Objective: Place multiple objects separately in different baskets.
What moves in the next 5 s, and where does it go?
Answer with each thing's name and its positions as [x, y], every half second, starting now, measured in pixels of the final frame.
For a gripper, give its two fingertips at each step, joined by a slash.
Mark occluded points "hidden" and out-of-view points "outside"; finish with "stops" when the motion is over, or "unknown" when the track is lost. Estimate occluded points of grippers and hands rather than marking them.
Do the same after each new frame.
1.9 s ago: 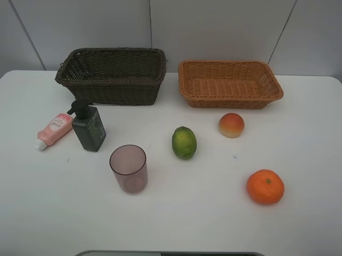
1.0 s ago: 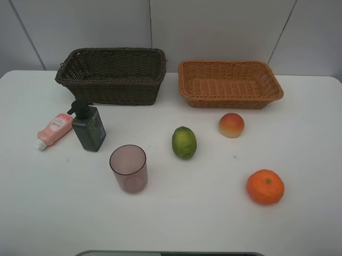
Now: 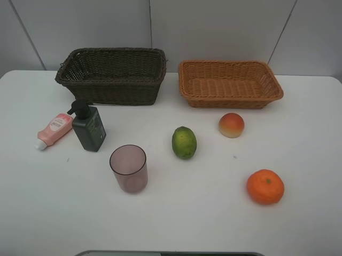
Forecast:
orange: [265, 187] [265, 187] [265, 187] [265, 187] [265, 187] [265, 187] [265, 187] [266, 187] [267, 188] [271, 190] [273, 191]
black gripper: outside outside [328, 117]/[338, 121] [292, 133]/[320, 138] [258, 150]/[303, 155] [252, 168]/[297, 176] [245, 177]/[289, 185] [240, 181]/[285, 189] [242, 186]/[285, 192] [248, 192]/[288, 196] [251, 197]/[290, 199]

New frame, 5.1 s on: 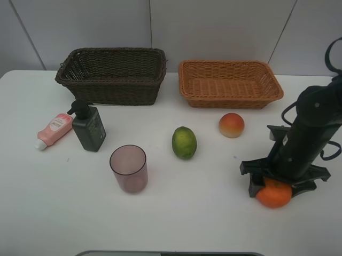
orange: [274, 191] [274, 189] [261, 128] [246, 85] [238, 74] [233, 76] [230, 77] stops
black gripper: [251, 197]/[290, 199] [251, 195]/[290, 196] [240, 136]/[277, 134] [228, 92]/[260, 90] [222, 79]/[250, 79] [218, 80]/[247, 80] [216, 81]/[247, 83] [222, 85]/[257, 86] [226, 92]/[264, 93] [220, 109]/[256, 110] [215, 120]/[250, 120]

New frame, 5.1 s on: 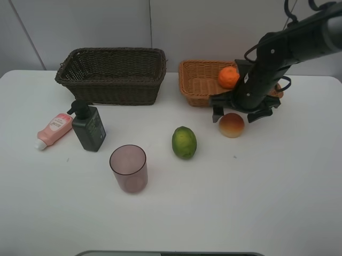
red-yellow peach: [231, 125] [231, 125] [231, 125] [232, 126] [234, 126] [238, 125] [251, 105] [260, 79] [256, 72] [247, 79] [245, 80]
black gripper: [214, 122]/[249, 122] [213, 128]/[247, 127] [212, 130]/[245, 130] [218, 131]/[243, 129] [220, 131]/[245, 129] [223, 129]/[250, 127] [235, 111]/[264, 108] [245, 85]/[274, 82] [242, 77]/[269, 75] [234, 83]/[259, 81] [233, 83]/[257, 82]

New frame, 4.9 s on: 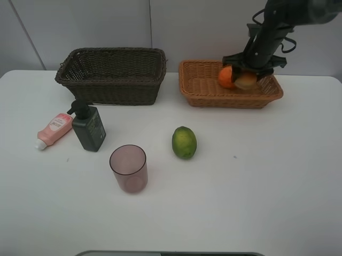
red-yellow peach: [245, 79] [245, 87] [234, 88] [223, 88] stops
black gripper: [233, 82]/[257, 81] [230, 87]/[256, 86] [217, 81]/[248, 79] [204, 75]/[239, 73] [193, 85]/[230, 83] [183, 104]/[220, 101] [173, 123]/[210, 120] [168, 138]/[204, 136] [165, 148]/[201, 145] [165, 152]/[198, 149] [169, 152]/[197, 149]

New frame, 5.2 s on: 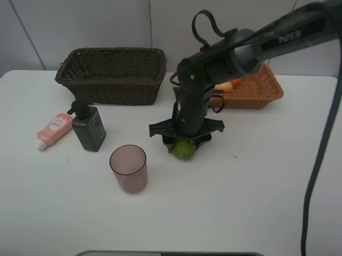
green oval fruit: [184, 144] [184, 144] [187, 134] [187, 117] [189, 94] [205, 79] [213, 71] [207, 69] [201, 71] [199, 74] [195, 79]
black gripper: [170, 153]/[196, 149] [170, 153]/[196, 149] [172, 144]/[199, 139] [171, 128]/[200, 121] [173, 105]/[202, 97] [189, 89]/[217, 83] [198, 78]/[225, 74] [193, 74]/[218, 71] [188, 75]/[212, 72] [187, 76]/[211, 73] [186, 72]/[217, 70]

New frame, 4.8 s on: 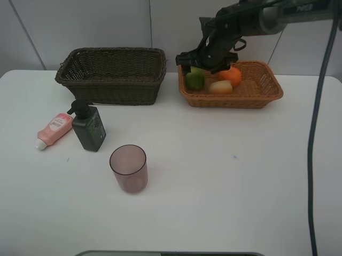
black gripper: [184, 75]/[213, 74] [191, 64]/[225, 61] [199, 54]/[239, 49] [234, 59]/[282, 54] [275, 67]/[341, 64] outside outside outside outside outside outside

